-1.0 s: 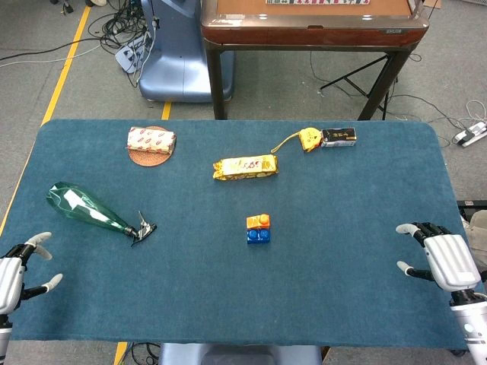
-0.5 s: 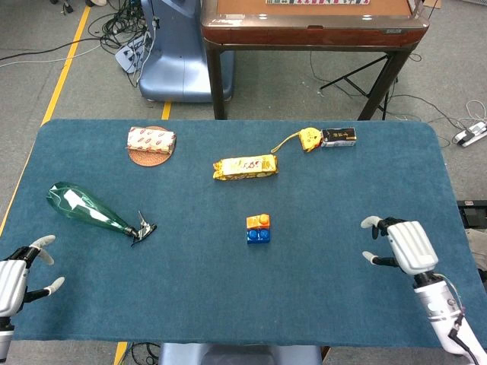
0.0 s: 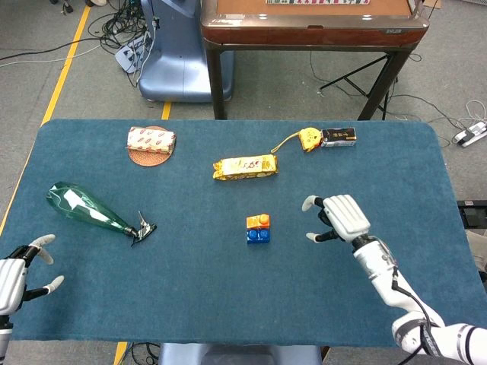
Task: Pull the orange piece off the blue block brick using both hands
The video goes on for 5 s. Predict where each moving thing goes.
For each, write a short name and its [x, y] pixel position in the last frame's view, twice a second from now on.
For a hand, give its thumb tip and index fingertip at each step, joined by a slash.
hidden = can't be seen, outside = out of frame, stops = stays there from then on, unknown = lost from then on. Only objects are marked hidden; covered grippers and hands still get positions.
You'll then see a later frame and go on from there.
orange toy brick: [258, 222] [258, 222] [258, 222] [258, 222] [256, 221] [261, 208] [267, 193] [265, 189] [251, 193] [237, 194] [232, 195]
blue toy brick: [258, 233] [258, 233] [258, 233] [258, 233] [256, 233] [258, 220] [262, 204] [259, 199] [246, 203] [232, 205] [226, 205]
left robot hand: [63, 277]/[55, 236] [67, 278]/[59, 238] [67, 280]/[59, 240] [66, 281]/[58, 243] [67, 282]/[59, 243] [89, 264]/[82, 226] [140, 246]/[137, 205] [197, 238]/[198, 193] [220, 231]/[215, 182] [220, 227]/[215, 181] [221, 224]/[215, 186]
right robot hand: [307, 235]/[303, 210] [266, 227]/[260, 205] [261, 229]/[256, 208] [261, 230]/[257, 209] [257, 228]/[256, 213] [262, 216]/[261, 200] [268, 202]/[268, 184] [267, 198]/[266, 180] [254, 202]/[253, 184] [239, 203]/[239, 185] [234, 204]/[233, 186]

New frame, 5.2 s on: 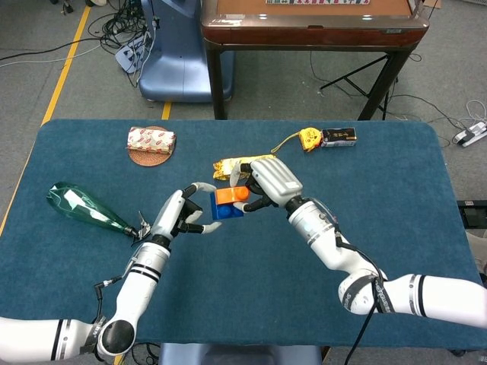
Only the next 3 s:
orange toy brick: [232, 195] [231, 195] [236, 195] [247, 198] [259, 205] [261, 202] [271, 192]
blue toy brick: [227, 205] [224, 206] [220, 207] [218, 215] [219, 233] [224, 253] [233, 275]
left robot hand: [221, 224]/[215, 189] [221, 222]/[214, 191] [218, 222]/[210, 192] [215, 229]/[209, 200] [212, 240]/[205, 203] [186, 234]/[177, 188] [145, 226]/[135, 183]
right robot hand: [234, 204]/[233, 186] [234, 204]/[232, 186] [238, 203]/[237, 185] [250, 206]/[249, 189] [264, 215]/[259, 185] [288, 221]/[279, 177] [333, 221]/[328, 191]

